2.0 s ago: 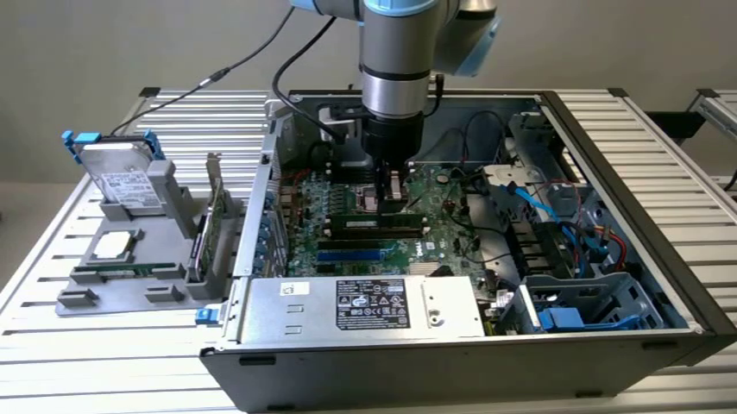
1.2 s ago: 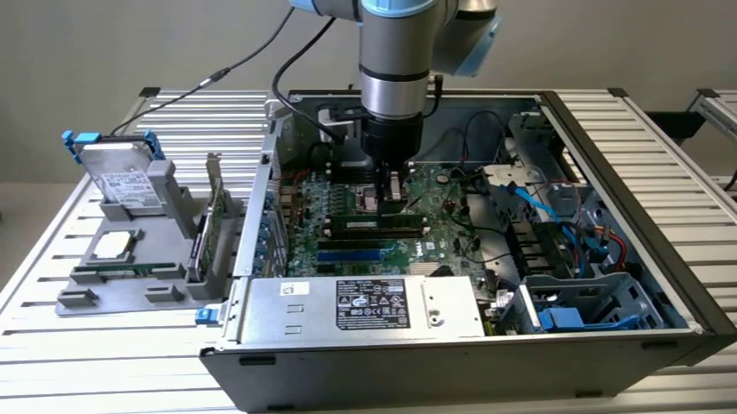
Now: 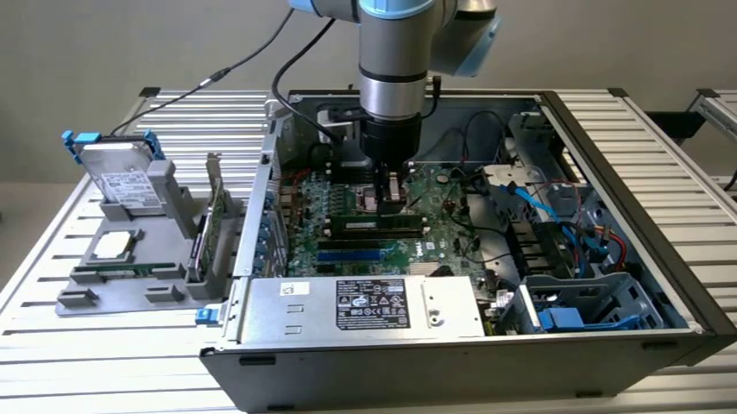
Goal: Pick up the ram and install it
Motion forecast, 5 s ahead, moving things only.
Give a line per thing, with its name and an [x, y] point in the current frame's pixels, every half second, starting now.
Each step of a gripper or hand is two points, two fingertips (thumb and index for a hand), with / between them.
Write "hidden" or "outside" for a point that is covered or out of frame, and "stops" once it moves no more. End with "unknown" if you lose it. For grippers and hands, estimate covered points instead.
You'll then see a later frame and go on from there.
human hand: outside outside outside outside outside outside outside outside [105, 118]/[111, 127] [133, 96]/[140, 103] [147, 84]/[154, 91]
gripper: [383, 222]/[384, 224] [383, 222]/[384, 224] [383, 223]/[384, 225] [383, 223]/[384, 225] [383, 223]/[384, 225] [383, 223]/[384, 225] [383, 223]/[384, 225] [383, 221]/[384, 227] [382, 216]/[385, 231] [381, 211]/[386, 232] [381, 205]/[387, 228]

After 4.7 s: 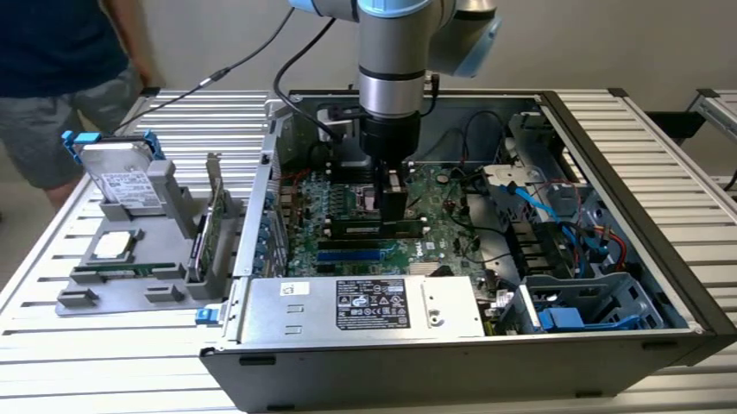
human hand: [147, 85]/[155, 92] [147, 83]/[154, 91] [148, 83]/[154, 91] [150, 83]/[155, 91] [105, 100]/[113, 106] [61, 117]/[70, 122] [17, 133]/[27, 137] outside outside outside outside
gripper: [381, 208]/[387, 231] [382, 203]/[387, 226] [382, 205]/[387, 224] [383, 211]/[385, 220] [384, 215]/[384, 215] [384, 215]/[384, 215] [384, 215]/[384, 215] [384, 215]/[384, 215] [390, 216]/[390, 216] [398, 218]/[398, 218] [402, 218]/[402, 218]

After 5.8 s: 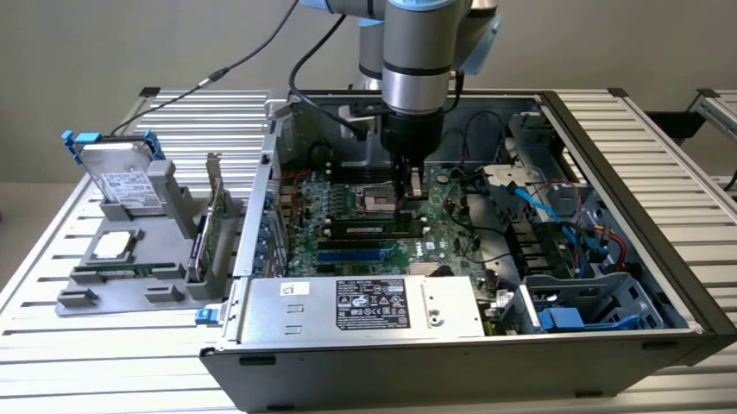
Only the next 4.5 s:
gripper: [402, 220]/[402, 220] [402, 221]/[402, 221] [402, 221]/[402, 221] [402, 221]/[402, 222] [401, 223]/[401, 223] [401, 223]/[401, 223] [400, 221]/[401, 222] [396, 221]/[396, 221] [391, 221]/[391, 221] [386, 220]/[386, 220]

